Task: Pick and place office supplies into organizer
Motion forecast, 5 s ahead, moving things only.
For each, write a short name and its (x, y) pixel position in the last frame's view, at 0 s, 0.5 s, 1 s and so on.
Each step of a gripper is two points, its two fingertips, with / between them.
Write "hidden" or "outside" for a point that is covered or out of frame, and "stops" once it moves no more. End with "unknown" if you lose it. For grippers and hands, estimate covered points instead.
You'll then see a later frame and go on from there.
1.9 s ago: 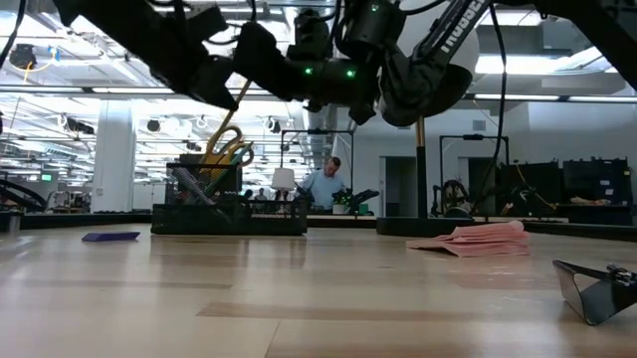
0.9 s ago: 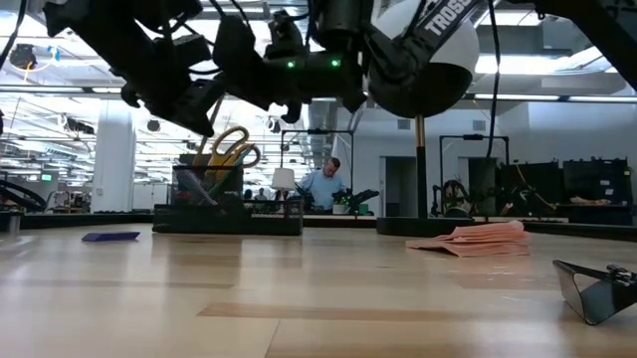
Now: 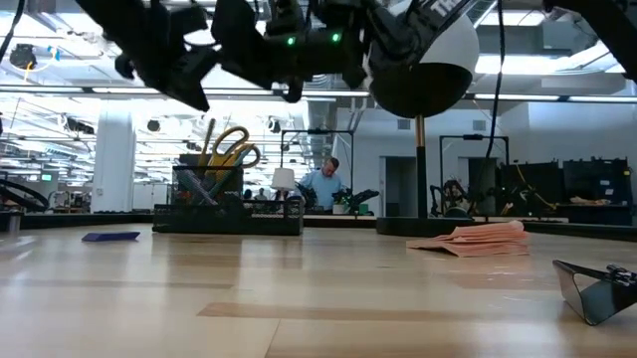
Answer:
pink sticky note pad: (474, 239) (474, 239) (474, 239) (474, 239) (474, 239) (474, 239) (474, 239) (474, 239) (465, 239) (450, 241) (427, 242)
robot's left gripper: (204, 108)/(208, 109) (201, 54)/(204, 53) (118, 53)/(120, 50) (71, 109)/(74, 108) (96, 96)/(98, 93) (111, 101)/(113, 99) (113, 102)/(115, 100) (113, 110)/(115, 108) (116, 116)/(118, 114) stops
robot's right gripper: (213, 58)/(221, 64) (217, 60)/(225, 67) (289, 24)/(291, 37) (319, 58)/(318, 71) (388, 161)/(383, 165) (477, 207)/(464, 208) (477, 209)/(463, 208) (463, 204)/(451, 202) (466, 226)/(455, 223) (460, 267)/(450, 260) (417, 251)/(417, 251)

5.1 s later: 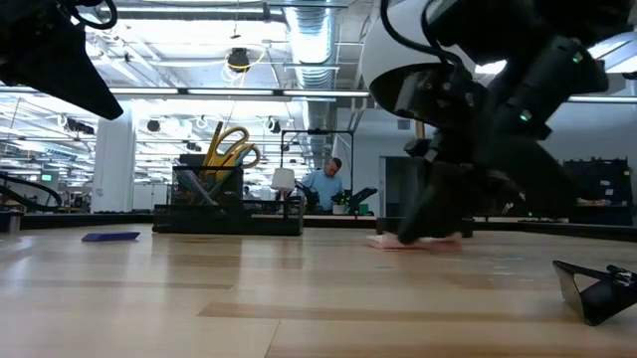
pink sticky note pad: (415, 242) (347, 204) (293, 136) (286, 147) (275, 184) (269, 202) (265, 217) stops
robot's left gripper: (116, 116)/(118, 115) (116, 116)/(118, 115) (117, 115)/(119, 114) (130, 102)/(133, 100) (129, 104)/(131, 102) (121, 111)/(123, 110) (118, 148)/(128, 146) (107, 138)/(120, 132) (106, 195)/(113, 193) (96, 242)/(109, 243) (111, 241)/(125, 243)
robot's right gripper: (400, 241)/(400, 241) (334, 179)/(334, 179) (287, 112)/(287, 112) (280, 125)/(280, 125) (257, 174)/(257, 174) (255, 182)/(256, 181) (246, 183)/(255, 178) (243, 133)/(251, 136) (220, 79)/(225, 91) (216, 74)/(222, 87) (222, 86)/(228, 97)

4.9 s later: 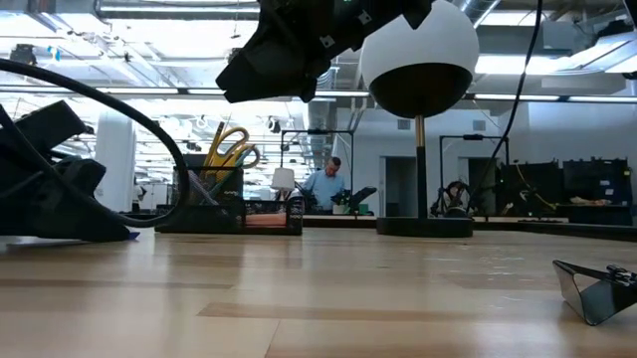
robot's left gripper: (111, 240)/(125, 242) (117, 246)/(124, 246) (122, 233)/(127, 232) (173, 181)/(178, 181) (208, 202)/(212, 203) (205, 205)/(218, 209) (192, 136)/(204, 134) (41, 194)/(49, 189) outside outside outside
robot's right gripper: (220, 84)/(226, 96) (220, 73)/(225, 87) (230, 66)/(233, 83) (236, 71)/(239, 89) (247, 85)/(249, 101) (254, 94)/(256, 108) (270, 116)/(271, 127) (263, 125)/(265, 136) (254, 119)/(258, 131) stops

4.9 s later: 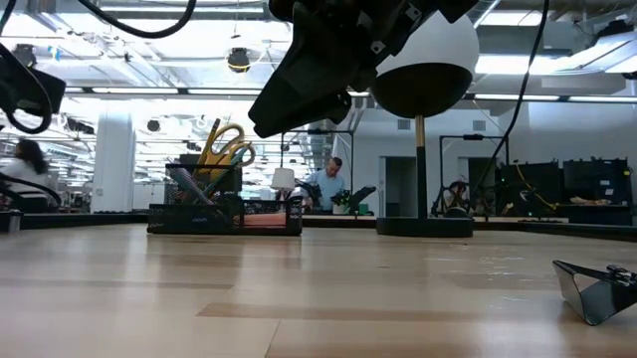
robot's left gripper: outside outside outside outside (10, 208)/(17, 203) outside outside/(21, 197) outside outside outside outside
robot's right gripper: (255, 119)/(258, 131) (265, 132)/(265, 140) (245, 125)/(251, 132) (243, 102)/(257, 112) (256, 114)/(269, 122) stops

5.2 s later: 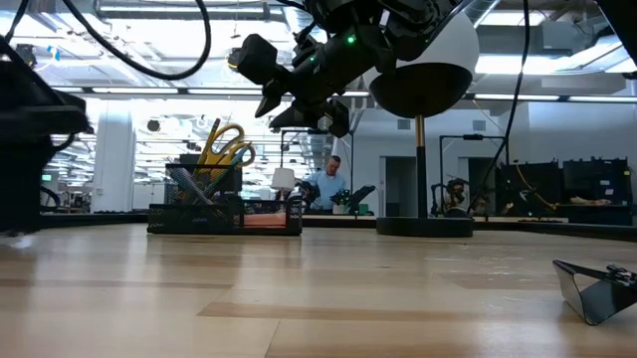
silver paper clip: (8, 240) (127, 199) (179, 177) (183, 176) (187, 181) (191, 187) hidden hidden hidden hidden hidden
robot's left gripper: (4, 232)/(25, 231) (144, 183)/(159, 182) (187, 154)/(201, 155) (182, 168)/(196, 169) (179, 177)/(193, 179) (190, 174)/(208, 175) (199, 133)/(214, 140) (149, 106)/(166, 114) (150, 100)/(168, 104) (144, 107)/(162, 111) (144, 107)/(162, 110)
robot's right gripper: (256, 114)/(269, 122) (257, 114)/(270, 123) (257, 116)/(270, 124) (257, 116)/(270, 124) (257, 116)/(270, 124) (257, 116)/(270, 124) (253, 116)/(266, 125) (268, 114)/(279, 120) (371, 60)/(377, 68) (406, 161)/(404, 174) (585, 166)/(567, 172)

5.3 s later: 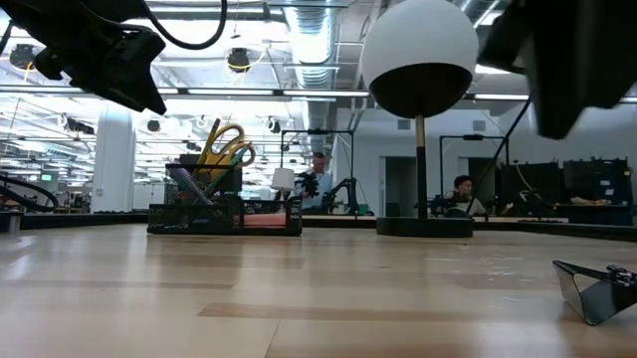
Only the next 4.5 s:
black binder clip: (600, 290) (600, 290) (600, 290) (600, 290) (600, 290) (529, 265) (349, 201) (236, 168) (220, 181) (204, 195)
robot's left gripper: (144, 107)/(162, 110) (147, 108)/(165, 110) (147, 108)/(165, 111) (146, 109)/(165, 112) (147, 109)/(165, 112) (148, 110)/(166, 112) (154, 104)/(172, 105) (144, 94)/(162, 99) (147, 81)/(164, 85) (144, 85)/(161, 89)
robot's right gripper: (603, 109)/(556, 137) (584, 83)/(538, 145) (592, 155)/(566, 193) outside/(584, 274) (635, 319)/(580, 306) (600, 322)/(564, 308) (333, 234)/(346, 229) (213, 130)/(229, 136) (193, 162)/(209, 165) (180, 176)/(204, 178)

